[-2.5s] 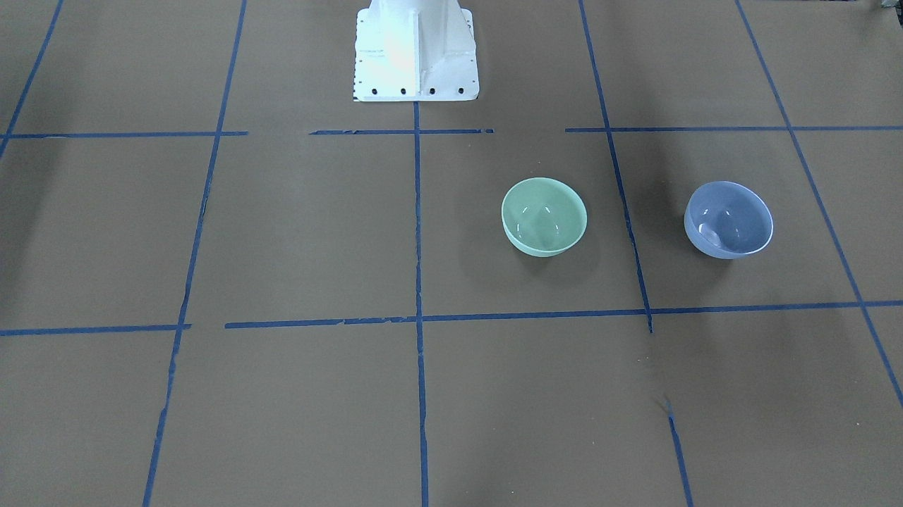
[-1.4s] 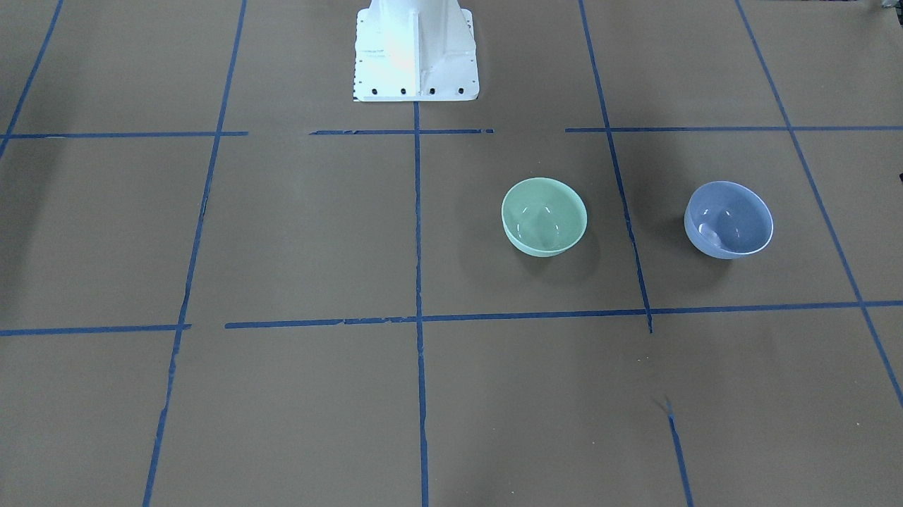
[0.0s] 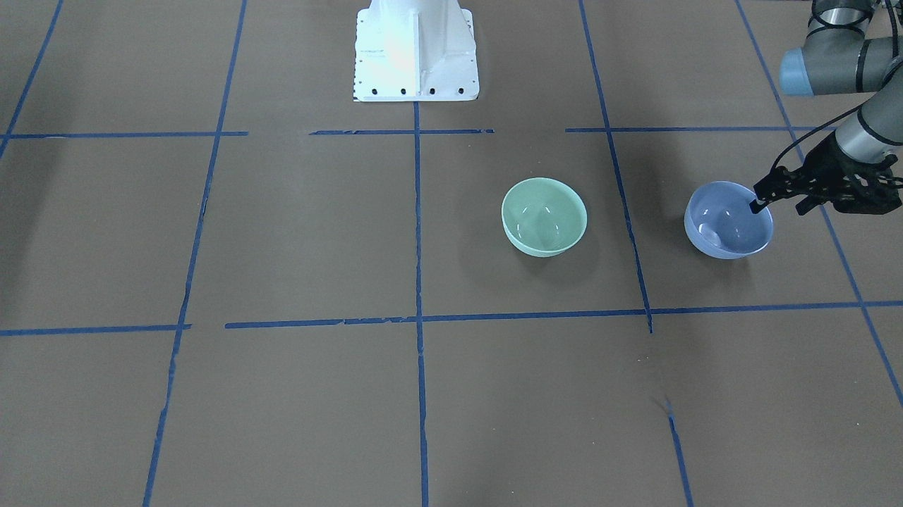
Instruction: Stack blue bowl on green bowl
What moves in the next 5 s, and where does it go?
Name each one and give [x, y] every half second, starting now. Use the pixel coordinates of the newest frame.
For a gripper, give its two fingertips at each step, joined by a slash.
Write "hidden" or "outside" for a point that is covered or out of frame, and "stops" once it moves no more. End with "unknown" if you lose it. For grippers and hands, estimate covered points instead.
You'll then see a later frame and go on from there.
blue bowl: [728, 220] [728, 220] [733, 212] [747, 196] [784, 163] [781, 137] [656, 149] [592, 175] [551, 192] [551, 195] [548, 203]
robot's left gripper: [795, 212]/[752, 210] [773, 222]/[738, 221] [756, 222]/[752, 222] [786, 202]/[784, 202] [875, 163]/[872, 163] [821, 140]/[818, 140] [660, 152]/[657, 152] [592, 185]/[589, 185] [585, 195]/[582, 195] [585, 194]/[582, 194] [596, 195]/[572, 196]

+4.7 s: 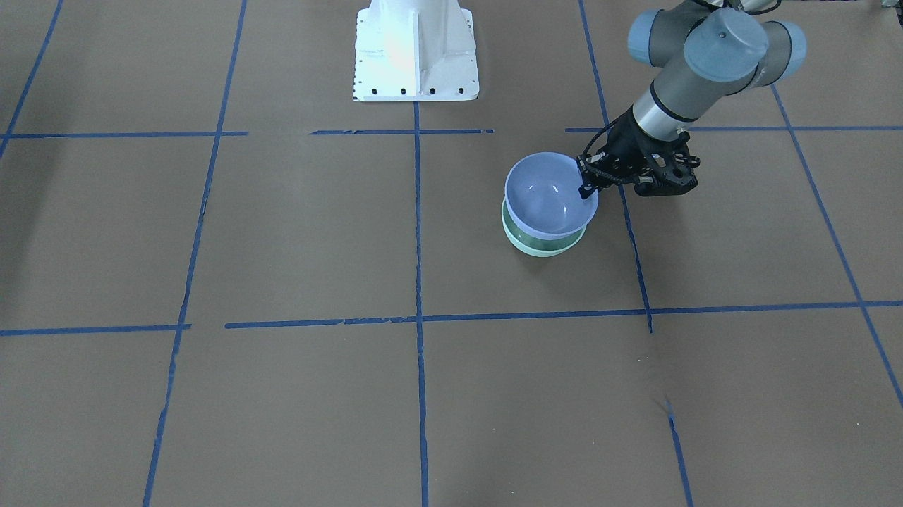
robot's left gripper: [586, 195]/[582, 195] [601, 194]/[568, 194] [637, 199]/[591, 195] [775, 228]/[720, 217] outside/[893, 206] outside outside stops

